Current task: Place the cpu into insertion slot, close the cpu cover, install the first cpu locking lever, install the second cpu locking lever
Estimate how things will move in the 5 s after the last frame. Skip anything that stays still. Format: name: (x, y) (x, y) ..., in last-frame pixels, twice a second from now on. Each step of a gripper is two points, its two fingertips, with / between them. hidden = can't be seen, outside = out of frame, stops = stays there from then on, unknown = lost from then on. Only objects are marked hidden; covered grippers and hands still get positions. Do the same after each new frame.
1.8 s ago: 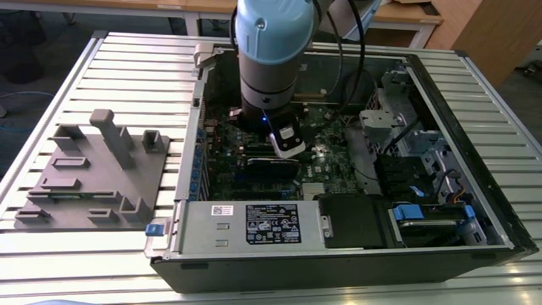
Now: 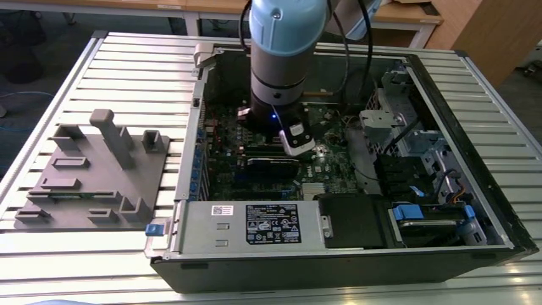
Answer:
gripper: (271, 141)/(270, 141) (271, 137)/(271, 137) (271, 136)/(271, 135) (271, 136)/(271, 136) (271, 136)/(271, 136) (274, 135)/(274, 134) (275, 131)/(274, 131) (276, 129)/(275, 129) (278, 131)/(278, 131) stops

